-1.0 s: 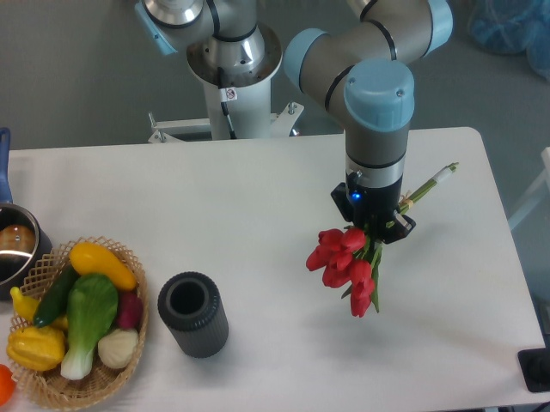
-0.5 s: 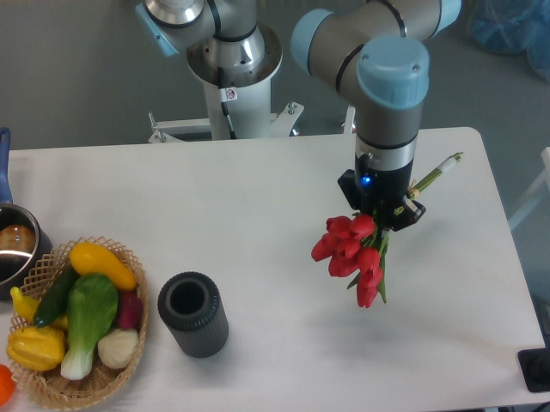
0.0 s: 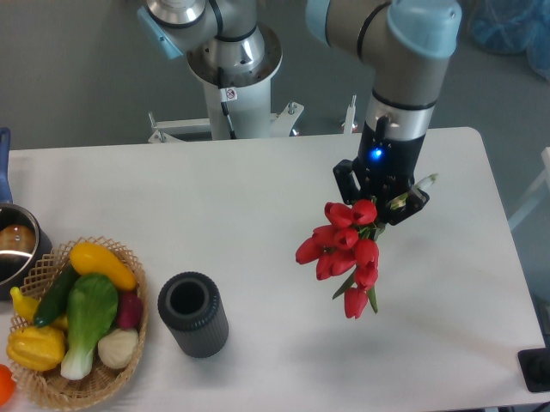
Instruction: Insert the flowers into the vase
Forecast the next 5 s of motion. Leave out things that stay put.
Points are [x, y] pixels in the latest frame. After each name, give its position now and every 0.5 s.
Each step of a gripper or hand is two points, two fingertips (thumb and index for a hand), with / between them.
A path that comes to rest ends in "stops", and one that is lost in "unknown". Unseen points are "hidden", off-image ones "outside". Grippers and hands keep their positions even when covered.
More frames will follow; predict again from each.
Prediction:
red tulip bouquet: [352, 245] [323, 259] [279, 261] [239, 251] [217, 240] [211, 241] [205, 242] [198, 253] [191, 276] [185, 300] [174, 308]
gripper: [366, 232]/[366, 232] [341, 255]/[332, 252] [297, 263]/[287, 259] [254, 258]/[245, 252] [223, 230]/[215, 221] [214, 227]/[206, 217] [206, 246]/[199, 236] [202, 258]/[195, 248] [193, 279]/[187, 270] [185, 304]/[180, 296] [183, 318]/[176, 309]

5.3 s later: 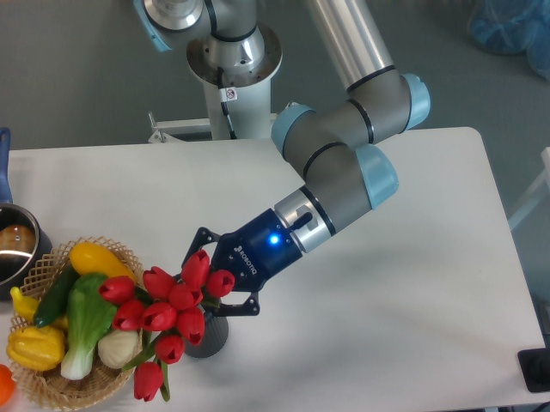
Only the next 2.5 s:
red tulip bouquet: [168, 313] [162, 305] [170, 301] [174, 301] [173, 289] [169, 251]
dark ribbed cylindrical vase: [193, 315] [195, 316] [196, 316] [196, 316] [194, 305] [189, 271]
human hand: outside outside outside outside [178, 349]/[233, 329] [170, 301]/[224, 282]
gripper: [175, 318]/[166, 305] [185, 318]/[164, 288] [199, 323]/[166, 273] [221, 318]/[184, 271] [266, 309]/[225, 269] [348, 277]/[302, 249]

